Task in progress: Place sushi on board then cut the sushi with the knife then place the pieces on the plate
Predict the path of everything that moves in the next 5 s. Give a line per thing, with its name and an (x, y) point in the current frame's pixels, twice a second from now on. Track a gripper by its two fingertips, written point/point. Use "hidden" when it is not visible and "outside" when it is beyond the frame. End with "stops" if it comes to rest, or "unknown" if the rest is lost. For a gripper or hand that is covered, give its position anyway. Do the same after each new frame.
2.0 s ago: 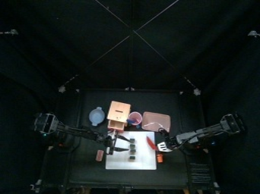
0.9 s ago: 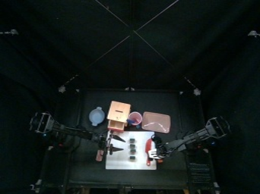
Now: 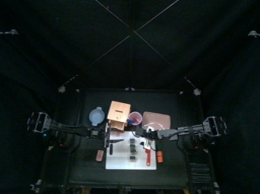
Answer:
dark green sushi piece: (132, 141) (132, 141) (132, 141) (135, 140) (142, 133) (149, 123) (149, 119) stops
left gripper: (124, 131)/(124, 140) (117, 124)/(116, 132) (114, 122)/(114, 130) (113, 121)/(113, 130) (113, 121)/(113, 130) (113, 122)/(113, 130) (113, 124)/(113, 132) (113, 124)/(113, 132) (113, 124)/(113, 132) (113, 122)/(113, 130) (113, 121)/(114, 129)
right gripper: (140, 143)/(144, 148) (132, 140)/(133, 145) (131, 139)/(132, 144) (133, 138)/(134, 142) (140, 132)/(142, 136) (148, 122)/(151, 124) (147, 119)/(151, 120) (146, 119)/(151, 121) (144, 125)/(147, 129) (134, 139)/(136, 145) (131, 144)/(132, 149)

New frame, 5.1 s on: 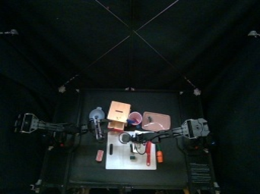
dark green sushi piece: (132, 146) (140, 141) (148, 136) (154, 121) hidden hidden hidden hidden (156, 120) stops
right gripper: (131, 144)/(132, 149) (139, 139)/(140, 143) (146, 134)/(149, 138) (152, 120)/(155, 122) (153, 119)/(157, 121) (151, 119)/(156, 122) (143, 130)/(146, 134) (136, 142)/(137, 147) (132, 149)/(132, 154) stops

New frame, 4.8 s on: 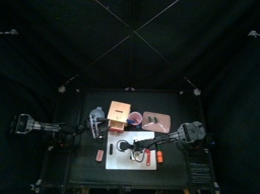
dark green sushi piece: (133, 151) (133, 151) (143, 141) (157, 127) (161, 122) (161, 121) stops
dark green sushi piece: (132, 158) (132, 158) (132, 158) (132, 158) (132, 158) (132, 158) (132, 158) (132, 158) (135, 154) (141, 145) (148, 137)
right gripper: (132, 149)/(132, 154) (132, 149)/(132, 154) (142, 140)/(144, 144) (156, 125)/(159, 128) (154, 126)/(157, 130) (147, 132)/(152, 136) (136, 144)/(139, 150) (131, 153)/(133, 159) (133, 153)/(135, 157) (139, 143)/(142, 147) (146, 135)/(149, 139)

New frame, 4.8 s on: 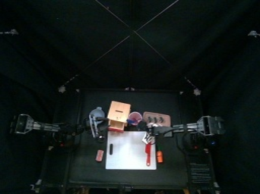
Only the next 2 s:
dark green sushi piece: (145, 139) (152, 133) (159, 127) (167, 121) (167, 120)
right gripper: (143, 137)/(146, 141) (150, 131)/(154, 134) (157, 126)/(161, 128) (164, 120)/(169, 122) (154, 129)/(160, 133)

